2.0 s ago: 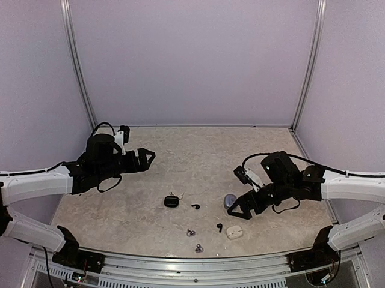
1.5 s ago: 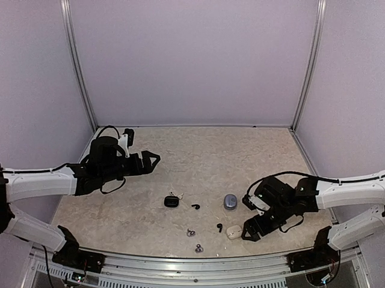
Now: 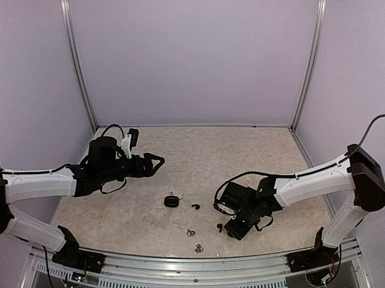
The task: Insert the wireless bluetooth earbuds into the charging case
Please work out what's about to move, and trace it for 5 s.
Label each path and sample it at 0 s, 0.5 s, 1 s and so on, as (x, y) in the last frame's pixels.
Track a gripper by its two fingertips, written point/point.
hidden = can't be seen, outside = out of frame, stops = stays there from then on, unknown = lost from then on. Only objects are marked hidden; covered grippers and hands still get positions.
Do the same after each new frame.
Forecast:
white charging case: hidden hidden hidden (208, 214) (203, 225) hidden (199, 209) (195, 178) (198, 172) (201, 171) (202, 170)
robot's left gripper: (147, 161)/(163, 160) (156, 158)/(171, 169) (180, 192)/(185, 225) (199, 207)/(198, 235) (203, 218)/(199, 238) (204, 226)/(202, 232) (196, 201)/(196, 210) (191, 173)/(192, 181) (194, 168)/(195, 176) (196, 166)/(197, 173) (197, 166)/(198, 173)
robot's right gripper: (230, 235)/(239, 225) (222, 215)/(230, 207) (211, 213)/(216, 207) (211, 223)/(213, 218) (207, 233)/(209, 228) (205, 235)/(207, 230) (215, 197)/(217, 174) (216, 185)/(217, 161) (207, 196)/(205, 176) (205, 191)/(203, 174) (204, 186)/(202, 174)

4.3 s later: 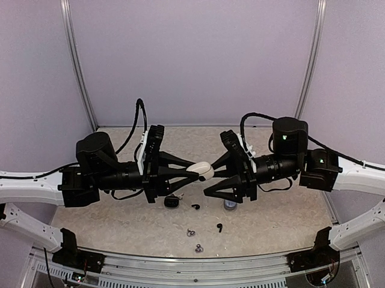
white charging case: (200, 171) (202, 170) (202, 170) (203, 170) (203, 170) (203, 170) (203, 171) (203, 175) (204, 180) (204, 181) (211, 174)
robot's left gripper: (196, 167)/(197, 174) (197, 166)/(198, 173) (197, 166)/(198, 173) (199, 167)/(199, 174) (199, 166)/(200, 174) (197, 162)/(199, 173) (195, 163)/(198, 174) (188, 151)/(192, 161) (187, 153)/(191, 171) (196, 160)/(200, 174) (184, 147)/(192, 163)
robot's right gripper: (205, 192)/(203, 175) (204, 188)/(202, 173) (204, 185)/(202, 174) (204, 186)/(202, 174) (203, 182)/(202, 175) (203, 181)/(203, 174) (203, 184)/(203, 176) (204, 193)/(204, 186) (205, 193)/(204, 186) (206, 196)/(205, 188) (210, 191)/(210, 184)

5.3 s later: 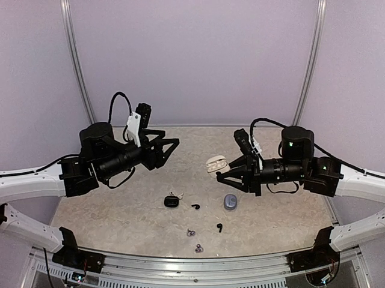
white charging case: (218, 166) (224, 166) (226, 168) (226, 169) (226, 169) stops
black charging case: (171, 202) (171, 202) (171, 202) (167, 205) (158, 207) stops
white earbud: (172, 194) (172, 194) hidden hidden (167, 194) (167, 194) (167, 194) (166, 195) (160, 197) (146, 202) (138, 209)
robot's left gripper: (165, 134)/(178, 142) (177, 167)/(188, 172) (182, 187)/(191, 192) (171, 196)/(180, 201) (155, 197)/(164, 202) (158, 181)/(168, 185) (164, 184)/(172, 188) (166, 187)/(172, 190) (164, 191)/(167, 194) (148, 196)/(151, 198) (137, 205)/(143, 207)
robot's right gripper: (218, 178)/(219, 173) (225, 176)/(226, 172) (226, 179)/(227, 174) (226, 179)/(227, 174) (226, 180)/(228, 175) stops

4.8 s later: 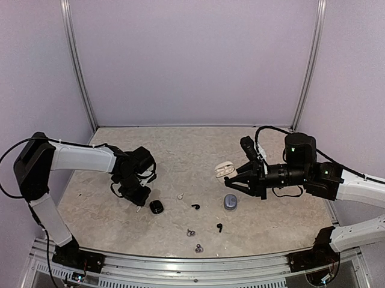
white charging case: (226, 172) (226, 172) (225, 173) (225, 174) (225, 174) (225, 174) (225, 174) (227, 166) (230, 158) (232, 160) (233, 162)
white earbud: (138, 209) (138, 210) (138, 210) (138, 210) (138, 210) (139, 210) (140, 209) (146, 184) (190, 158) (226, 161) (229, 157)
robot's left gripper: (139, 202)/(143, 205) (135, 208)/(142, 211) (138, 206)/(144, 208) (138, 206)/(143, 208) (137, 207)/(142, 210) (139, 206)/(143, 208) (139, 207)/(143, 208) (146, 182)/(149, 184) (189, 156)/(191, 159) (227, 162)/(229, 166) (228, 159)/(229, 162)
robot's right gripper: (227, 182)/(228, 177) (227, 183)/(228, 178) (226, 184)/(227, 179) (226, 184)/(227, 179) (226, 184)/(227, 179) (226, 184)/(227, 179) (226, 184)/(227, 179) (227, 177)/(229, 172) (229, 168)/(230, 161) (230, 171)/(230, 163) (232, 176)/(232, 167)

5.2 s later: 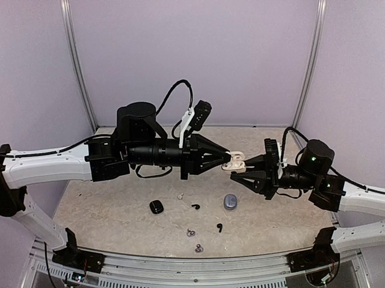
white charging case: (234, 163) (236, 156) (237, 155) (237, 155) (239, 154) (240, 153) (241, 153) (242, 154) stops
white earbud: (229, 154) (222, 148) (224, 143) (228, 146) (228, 144) (227, 143) (229, 143) (232, 144) (233, 144) (234, 146) (234, 148)
robot's left gripper: (228, 154)/(229, 157) (222, 147)/(224, 151) (224, 142)/(226, 146) (228, 146)/(230, 149) (226, 142)/(229, 145) (226, 144)/(229, 147) (227, 144)/(230, 148) (232, 145)/(235, 148) (232, 143)/(235, 147) (233, 146)/(236, 149) (232, 147)/(236, 151)
robot's right gripper: (232, 176)/(232, 168) (233, 168)/(234, 162) (234, 167)/(235, 161) (234, 168)/(235, 162) (236, 167)/(236, 160) (237, 164)/(238, 158) (237, 164)/(238, 158) (238, 168)/(238, 161) (239, 166)/(240, 159) stops

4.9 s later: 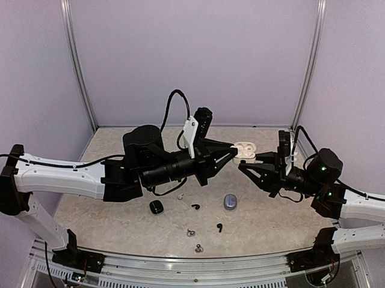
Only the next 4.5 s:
white charging case: (244, 154) (245, 154) (243, 160) (239, 168) stops
white earbud: (234, 148) (233, 150) (232, 158) (227, 168) (226, 170) stops
robot's left gripper: (232, 147)/(236, 150) (228, 145)/(237, 156) (201, 149)/(218, 173) (200, 147)/(216, 169) (204, 144)/(220, 165) (208, 149)/(222, 171) (209, 149)/(223, 171) (215, 153)/(227, 177) (217, 153)/(229, 177) (220, 154)/(232, 176)
robot's right gripper: (240, 166)/(241, 159) (241, 166)/(242, 159) (240, 172)/(241, 165) (238, 182)/(237, 174) (237, 185)/(236, 177) stops

